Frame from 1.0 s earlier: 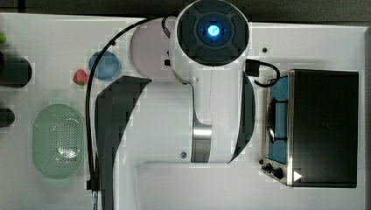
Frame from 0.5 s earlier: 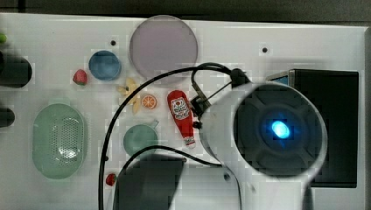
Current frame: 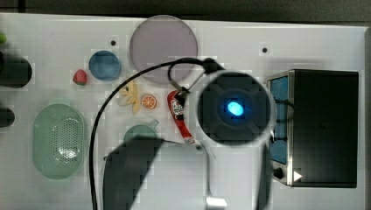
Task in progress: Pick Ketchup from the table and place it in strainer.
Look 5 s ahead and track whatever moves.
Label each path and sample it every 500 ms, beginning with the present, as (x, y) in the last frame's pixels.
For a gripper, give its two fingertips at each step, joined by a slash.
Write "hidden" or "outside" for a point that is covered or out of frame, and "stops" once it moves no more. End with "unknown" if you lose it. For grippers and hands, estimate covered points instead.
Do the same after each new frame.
red ketchup bottle: (181, 115) hidden hidden hidden hidden (181, 115) hidden hidden hidden (97, 131) (68, 134)
gripper: (218, 129)/(188, 104) (201, 121)/(170, 116) (200, 110)/(171, 113) (199, 118)/(174, 123) (197, 117)/(174, 122) (192, 114)/(176, 117) (196, 120)/(179, 123) (206, 110)/(185, 114) (187, 113)/(163, 116) (125, 127)/(104, 128) (67, 134)/(44, 136)

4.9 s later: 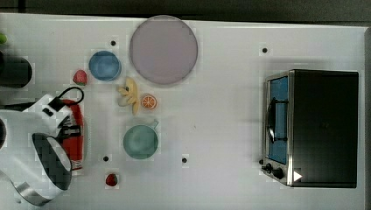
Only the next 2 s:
red ketchup bottle: (71, 133) (59, 136) hidden hidden (70, 136)
gripper: (76, 131)/(54, 134) (60, 137)/(38, 137) (65, 137)/(40, 134) (70, 134)/(41, 129) (79, 122)/(47, 114)

